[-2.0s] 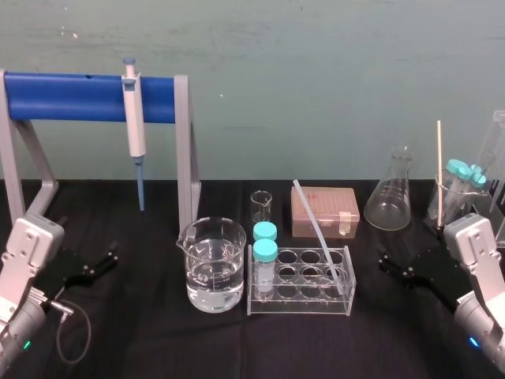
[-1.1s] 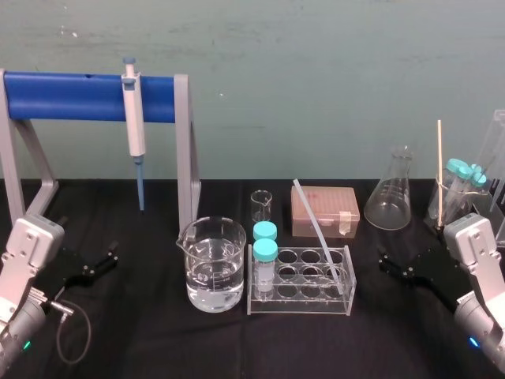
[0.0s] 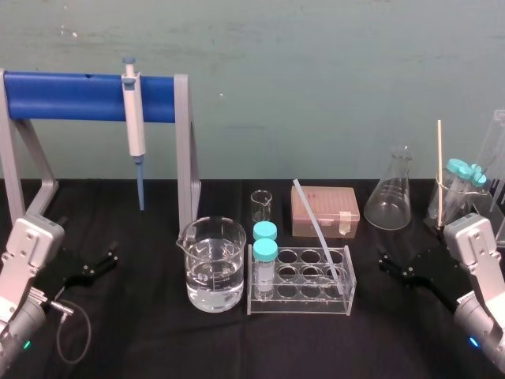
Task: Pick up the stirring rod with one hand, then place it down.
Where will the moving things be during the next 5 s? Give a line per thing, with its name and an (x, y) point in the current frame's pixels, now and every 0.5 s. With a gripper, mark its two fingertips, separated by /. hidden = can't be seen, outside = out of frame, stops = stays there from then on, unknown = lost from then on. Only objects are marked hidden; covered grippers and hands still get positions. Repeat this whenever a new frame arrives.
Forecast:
robot's right gripper: (378, 244)/(422, 222) (379, 232)/(424, 209) (356, 205)/(399, 177) (325, 200)/(362, 169) (309, 199)/(341, 171) (299, 203)/(326, 180) (295, 215)/(318, 195) (296, 215)/(320, 196) (296, 215)/(320, 196) (297, 213)/(318, 197) (303, 209)/(313, 201)

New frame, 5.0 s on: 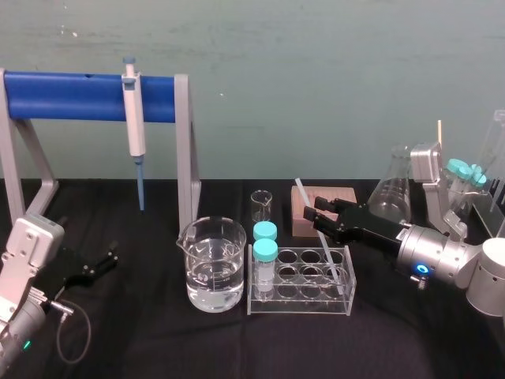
translucent white stirring rod: (320, 236) (324, 235) (325, 231) (330, 201) (342, 168) (361, 163) (382, 182) stops
robot's right gripper: (303, 209)/(313, 201) (310, 207)/(312, 205) (311, 203)/(314, 201) (318, 175)/(321, 173) (332, 140)/(336, 138) (354, 139)/(358, 137) (380, 156)/(384, 154) stops

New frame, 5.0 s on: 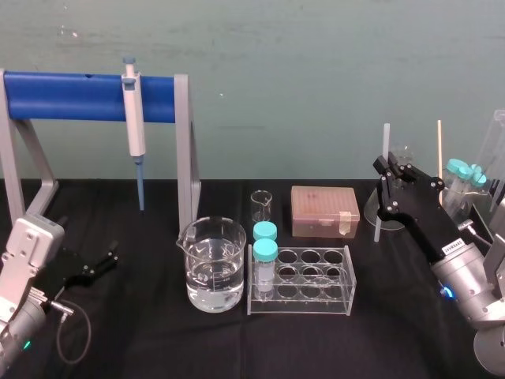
translucent white stirring rod: (382, 182) (382, 182) (382, 182) (382, 182) (382, 182) (379, 183) (354, 191) (349, 194) (343, 197) (338, 201) (335, 211)
robot's right gripper: (379, 156)/(384, 155) (380, 156)/(384, 155) (380, 156)/(384, 155) (379, 156)/(384, 155) (379, 156)/(384, 155) (375, 158)/(379, 156) (349, 166)/(353, 164) (337, 173)/(341, 171) (333, 176)/(337, 173) (332, 175)/(335, 173) (330, 183)/(333, 182)

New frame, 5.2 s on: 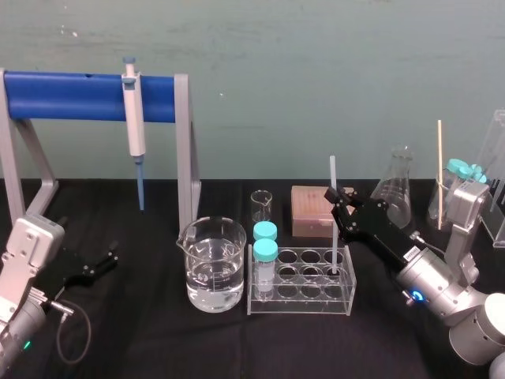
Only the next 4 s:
translucent white stirring rod: (334, 215) (333, 220) (333, 222) (329, 224) (323, 232) (320, 237) stops
robot's right gripper: (328, 188)/(331, 186) (327, 195)/(329, 193) (327, 195)/(330, 193) (321, 196)/(332, 188) (313, 200)/(339, 184) (311, 202)/(342, 183) (354, 172)/(393, 163) (391, 204)/(432, 205) (393, 207)/(434, 208)

